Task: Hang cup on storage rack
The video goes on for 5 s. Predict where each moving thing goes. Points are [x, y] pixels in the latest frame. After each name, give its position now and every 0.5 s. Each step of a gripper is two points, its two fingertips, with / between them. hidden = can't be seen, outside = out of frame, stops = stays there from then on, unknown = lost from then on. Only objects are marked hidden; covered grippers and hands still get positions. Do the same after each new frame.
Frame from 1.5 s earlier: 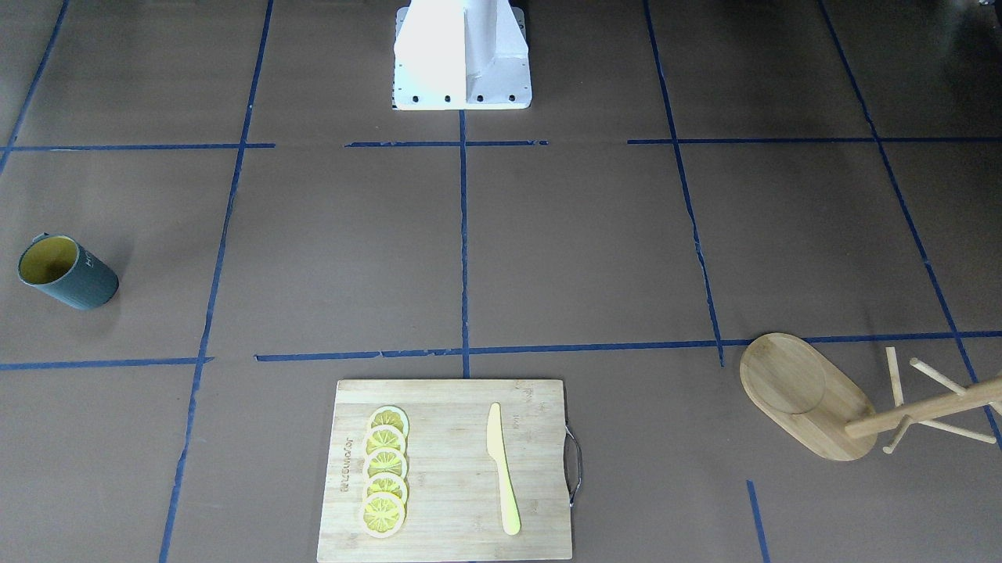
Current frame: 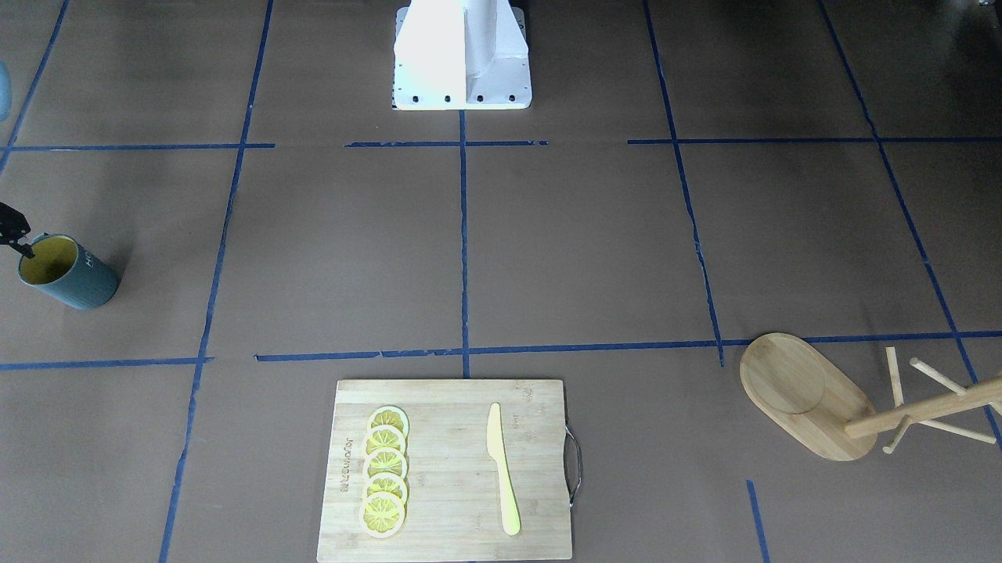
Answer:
blue mug with yellow interior: [69, 271] [69, 271] [69, 271] [72, 272] [83, 273] [123, 262] [207, 250] [308, 236] [393, 225] [425, 223] [457, 222]
robot's right gripper: [30, 255]/outside [54, 272]/outside [71, 272]/[18, 301] [58, 287]/[46, 293] [55, 287]/[52, 288] [85, 275]/[82, 276] [192, 247]/[189, 247] [310, 233]/[307, 233] [403, 205]/[401, 204] [438, 203]/[436, 201] [441, 204]/[435, 201]

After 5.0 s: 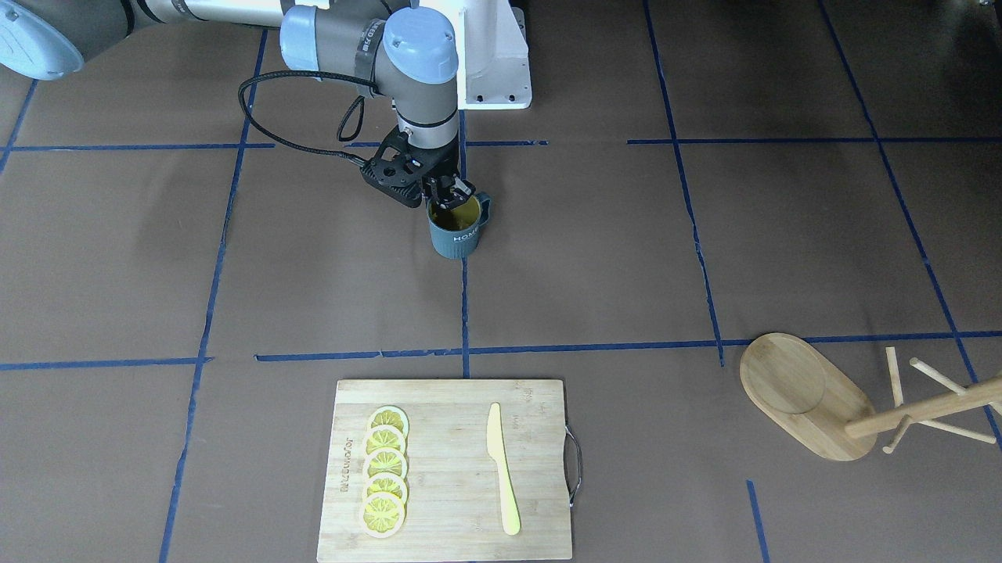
robot's left gripper: outside outside outside outside outside outside outside [971, 221]/[911, 202] [800, 205]/[743, 176] [667, 213]/[616, 180] [586, 213]/[545, 178]
robot's right gripper: [441, 204]/[435, 201] [455, 208]/[416, 190] [386, 222]/[328, 207] [183, 253]/[113, 254] outside outside outside stops

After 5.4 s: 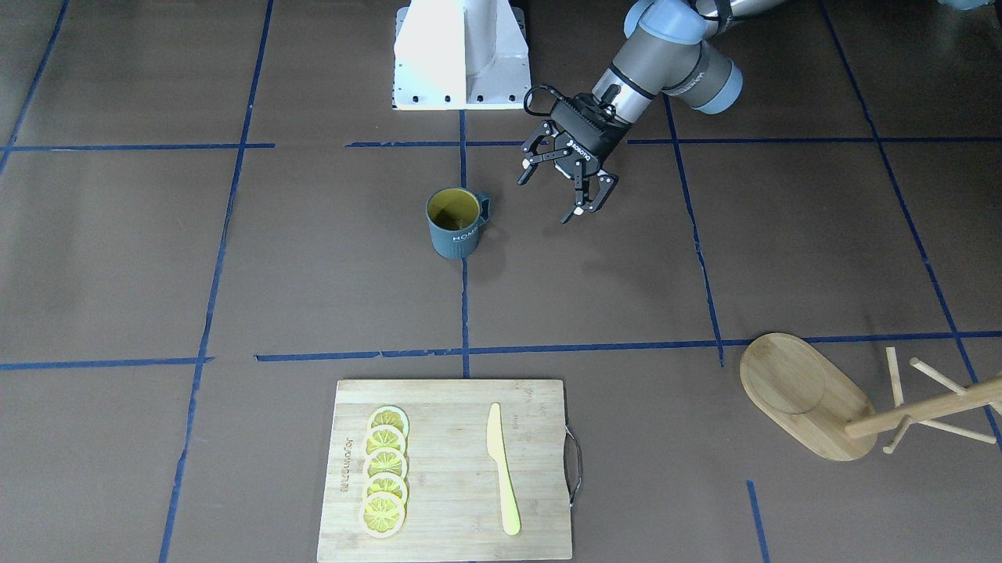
blue mug with yellow interior: [457, 222] [457, 222] [457, 222] [457, 222] [454, 220] [450, 218] [447, 216] [485, 247] [536, 279] [612, 298] [687, 317]
robot's left gripper: [542, 221]/[506, 186] [513, 219]/[479, 185] [495, 220]/[461, 187] [489, 223]/[456, 192] [480, 224]/[465, 209] [473, 218]/[466, 211] [465, 207]/[456, 199] [479, 220]/[469, 215] [528, 249]/[522, 249] [595, 268]/[596, 271] [673, 294]/[676, 299]

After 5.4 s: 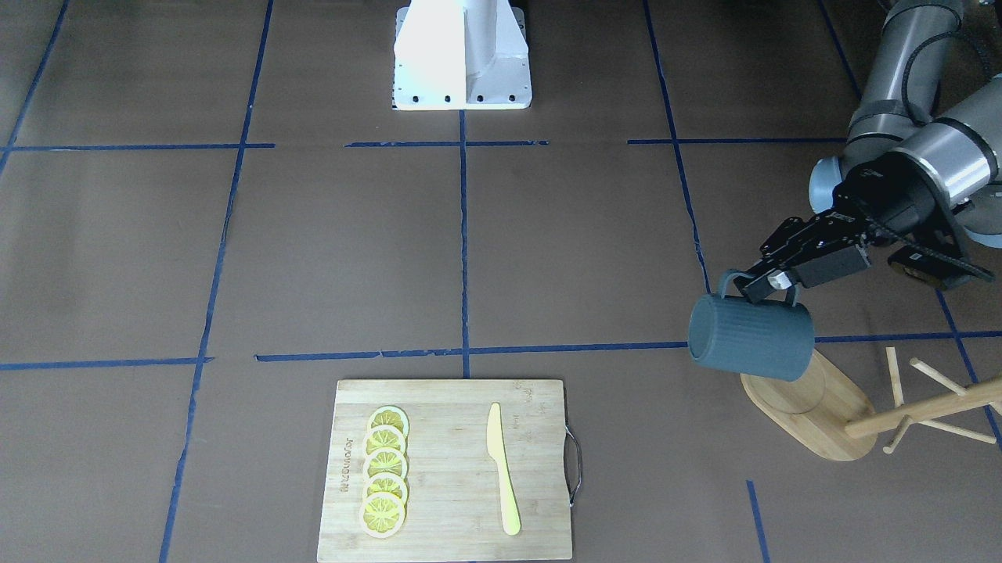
blue mug with yellow interior: [751, 333] [808, 343] [864, 353] [897, 363] [907, 372] [917, 382] stops
robot's left gripper: [743, 292]/[750, 298] [825, 293]/[837, 299] [870, 314]/[884, 321] [881, 325]/[894, 333] [898, 339]/[913, 347] [888, 327]/[944, 358] [886, 319]/[956, 355] [880, 284]/[952, 313] [874, 248]/[908, 256] [916, 262]/[914, 247] [964, 292]/[942, 267]

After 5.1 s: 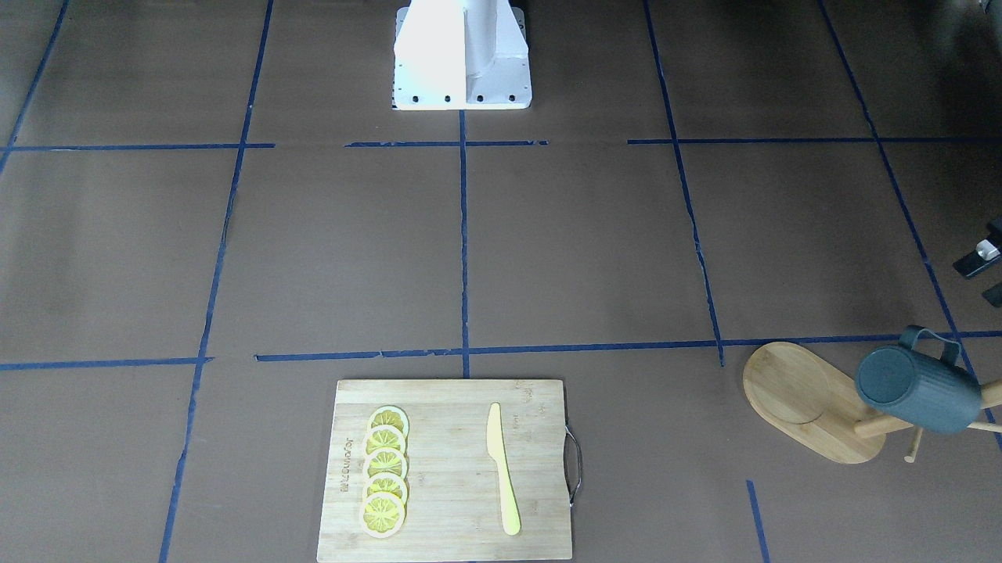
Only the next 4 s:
robot's left gripper: [977, 300]/[951, 274] outside/[981, 313] outside outside outside outside stops

